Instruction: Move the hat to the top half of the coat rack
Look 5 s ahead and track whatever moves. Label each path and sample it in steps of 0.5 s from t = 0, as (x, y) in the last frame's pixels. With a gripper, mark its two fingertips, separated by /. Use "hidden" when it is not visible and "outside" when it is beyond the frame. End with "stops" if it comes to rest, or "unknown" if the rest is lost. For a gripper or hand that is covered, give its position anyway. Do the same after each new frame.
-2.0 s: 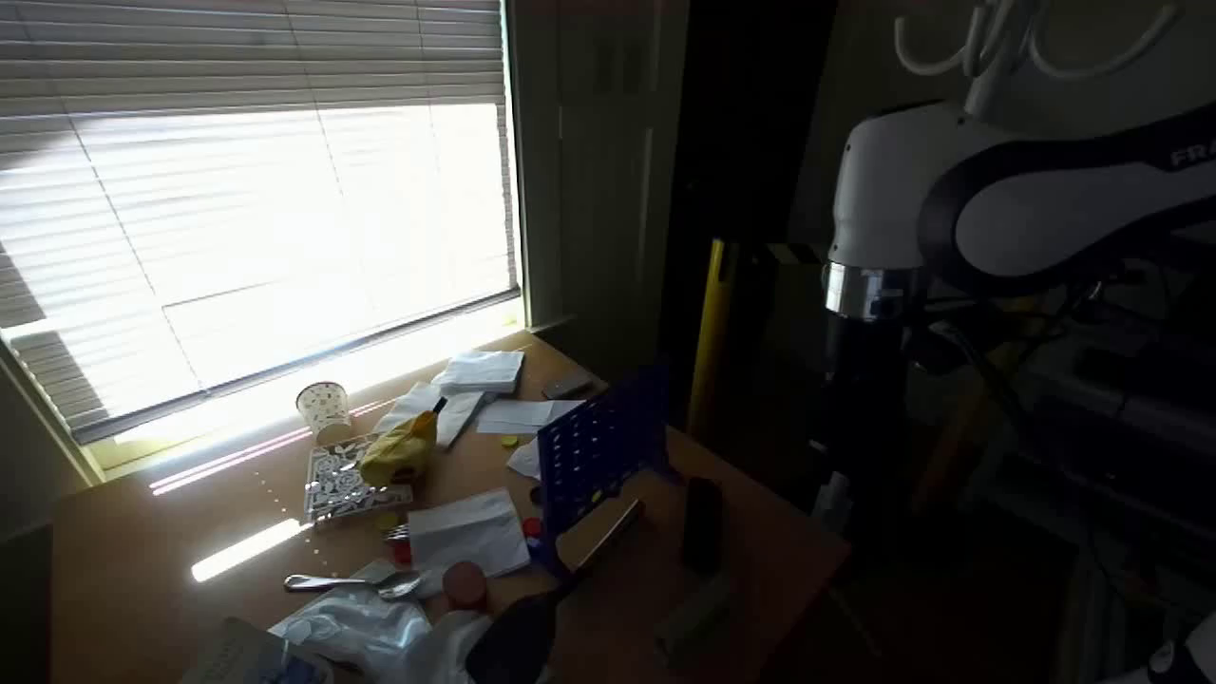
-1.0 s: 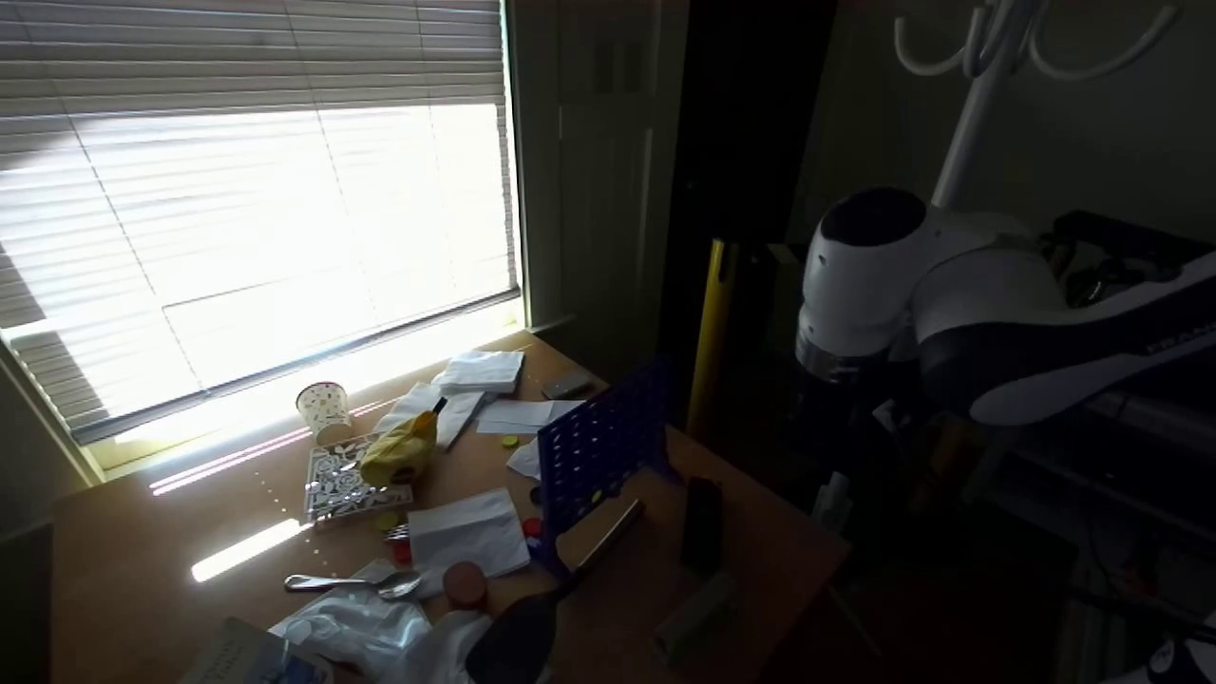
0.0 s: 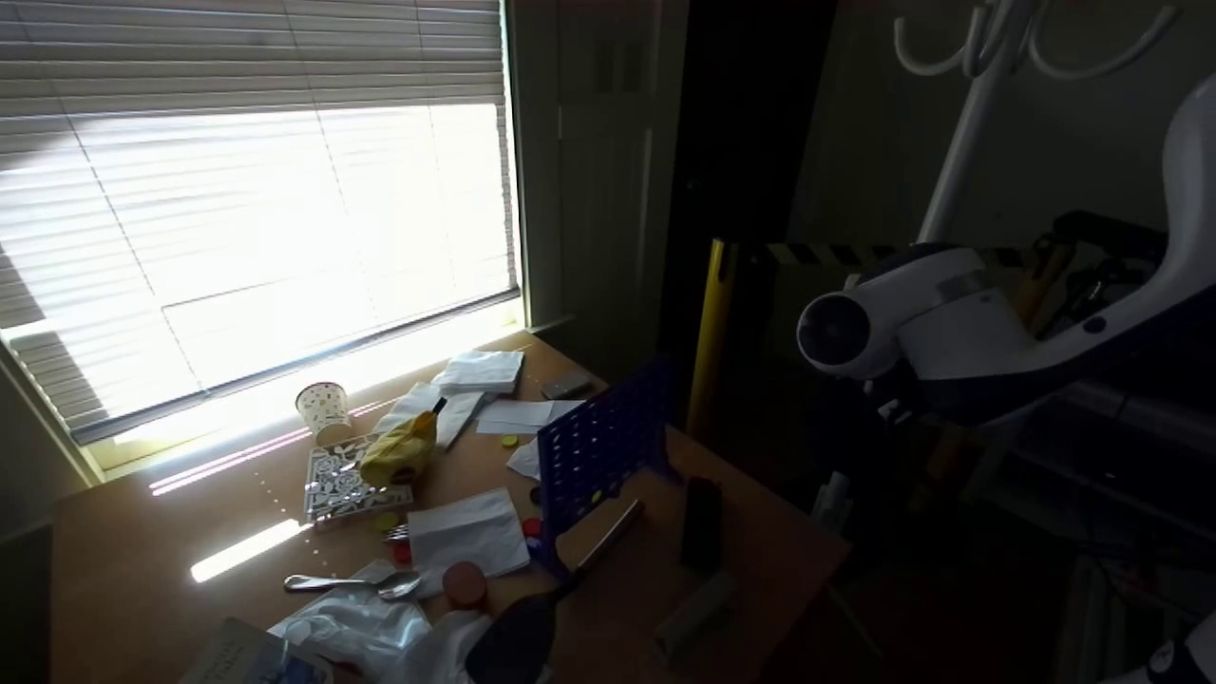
robot gripper: (806, 399)/(861, 416) (808, 393)/(863, 409) (811, 395)/(864, 410) (813, 393)/(866, 409) (813, 392)/(866, 407) (813, 391)/(866, 407) (822, 394)/(858, 404) (836, 397)/(843, 400) (836, 393)/(842, 396) (838, 383)/(844, 387) (842, 378)/(848, 382)

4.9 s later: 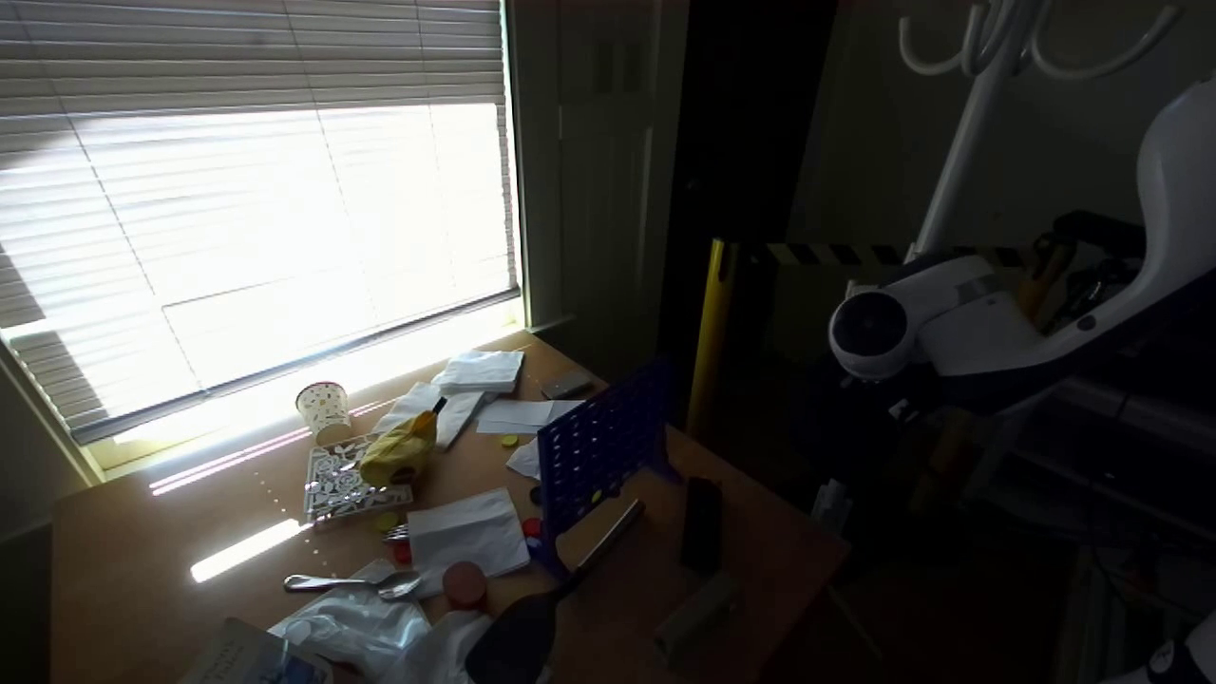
dark baseball cap: (849, 424) (853, 427) (855, 420) (851, 398) (858, 359) (872, 314) (885, 268) (901, 183) (950, 97) (962, 77) (957, 82)
robot gripper: (842, 378)/(847, 382) (845, 376)/(851, 380) (857, 370)/(863, 376) (856, 342)/(861, 348) (866, 298)/(872, 304) (886, 248)/(892, 255) (906, 199)/(911, 206) (931, 113)/(937, 121) (979, 25)/(985, 31) (989, 5)/(995, 10) (983, 8)/(989, 14)

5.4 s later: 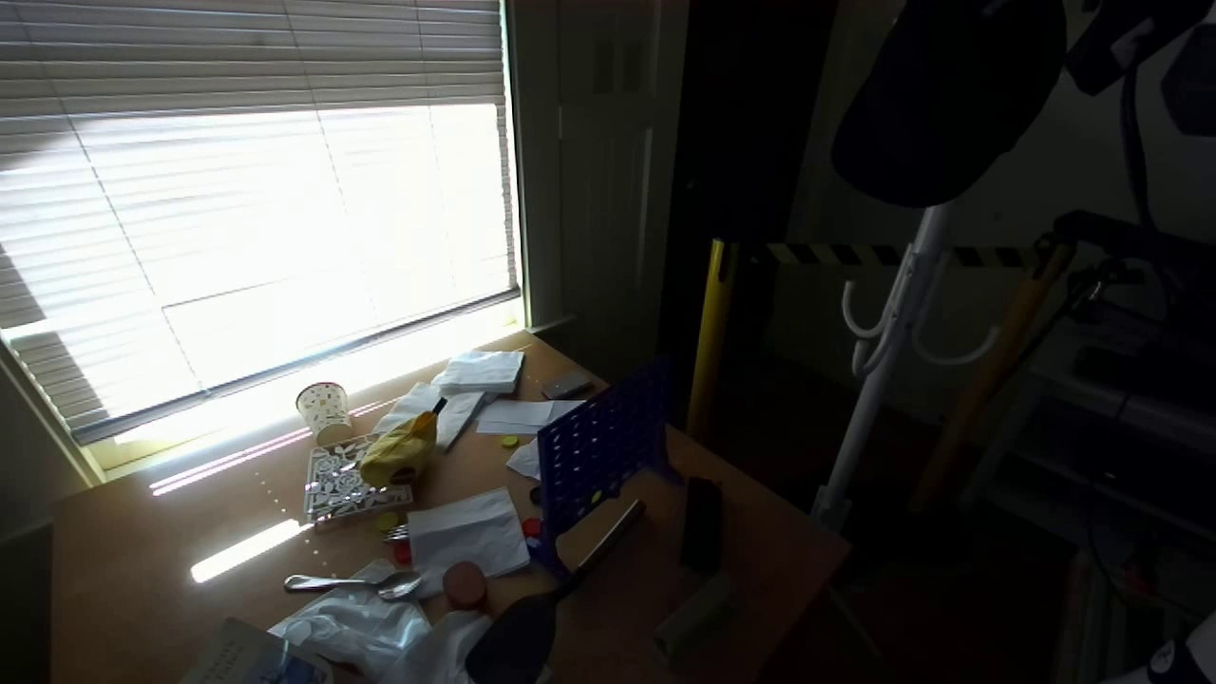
dark baseball cap: (954, 85) (949, 97) (941, 102) stops
robot gripper: (979, 11)/(984, 17) (970, 28)/(976, 33) (960, 38)/(966, 43) (954, 40)/(960, 46) (954, 40)/(960, 46) (955, 42)/(961, 48) (946, 52)/(951, 58) stops

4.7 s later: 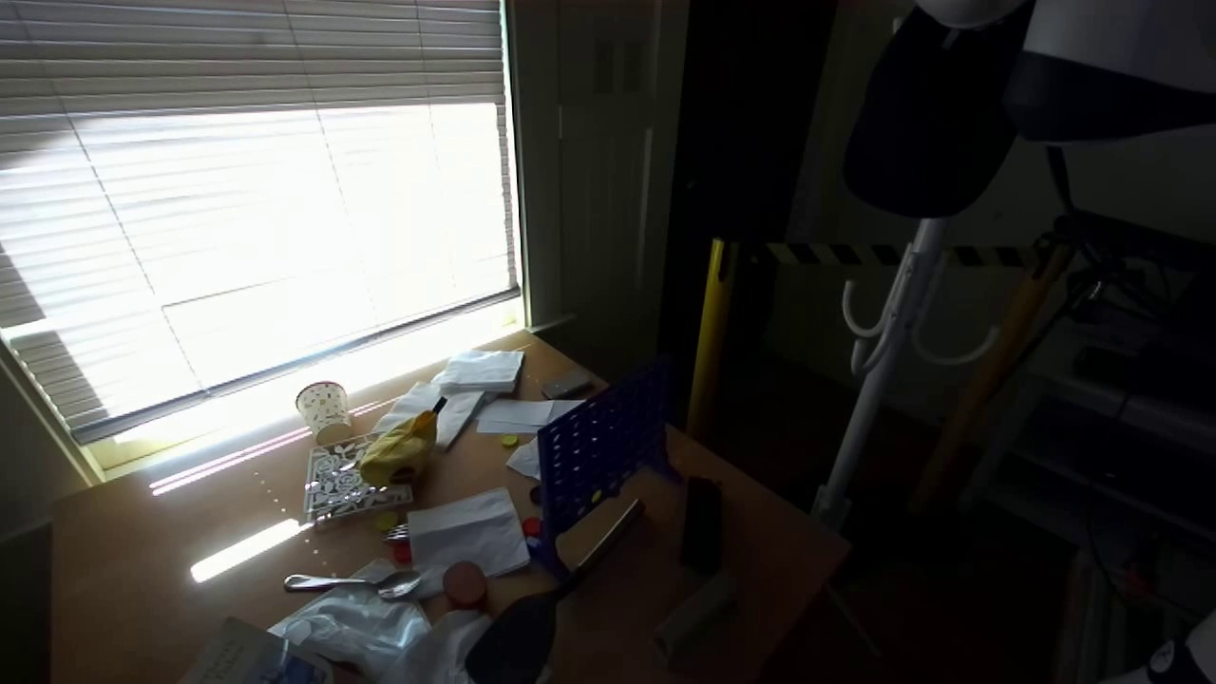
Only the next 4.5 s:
dark baseball cap: (935, 103) (939, 100) (944, 99) (941, 107) (933, 116) (948, 141) (944, 167) stops
robot gripper: (940, 46)/(946, 51) (946, 43)/(952, 48) (954, 40)/(960, 46) (947, 50)/(952, 56) (942, 57)/(950, 63) (941, 59)/(994, 75) (948, 61)/(1003, 85) (951, 67)/(993, 91) (954, 74)/(982, 97) (956, 78)/(975, 101)

